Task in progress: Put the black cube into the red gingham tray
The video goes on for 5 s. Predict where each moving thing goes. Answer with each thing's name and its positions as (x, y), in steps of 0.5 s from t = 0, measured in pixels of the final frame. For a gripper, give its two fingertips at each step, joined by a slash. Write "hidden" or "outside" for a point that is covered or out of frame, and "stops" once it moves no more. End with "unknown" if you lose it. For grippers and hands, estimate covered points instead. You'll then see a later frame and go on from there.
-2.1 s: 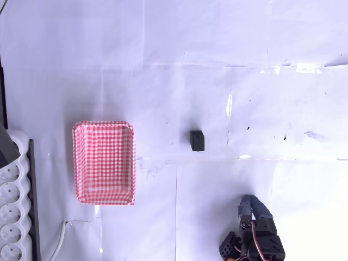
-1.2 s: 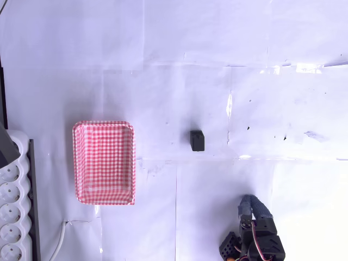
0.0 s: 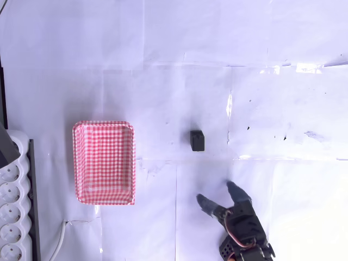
black cube: (197, 141) (197, 141) (197, 141) (197, 141) (197, 141) (197, 141) (197, 141) (196, 141) (196, 140) (186, 147) (148, 170)
black robot gripper: (198, 195)/(229, 182) (190, 182)/(226, 163) (186, 178)/(224, 156) (180, 173)/(219, 146) (173, 165)/(213, 135) (171, 155)/(208, 128) (175, 145)/(204, 127) (179, 135)/(201, 126) (182, 132)/(200, 126) (171, 142)/(191, 136) (134, 170)/(155, 162)

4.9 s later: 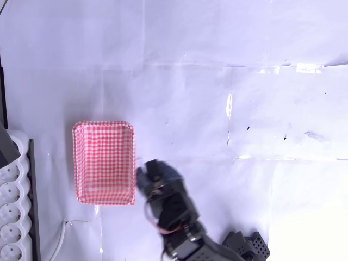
black cube: (154, 170) (109, 172) (105, 170) (102, 168) (98, 167) (94, 165) stops
black robot gripper: (139, 169)/(161, 163) (98, 173)/(116, 162) (98, 171)/(114, 159) (144, 172)/(157, 164) (190, 173)/(201, 169) (237, 175)/(244, 174) (243, 190)/(249, 190) (245, 196)/(251, 196) stops

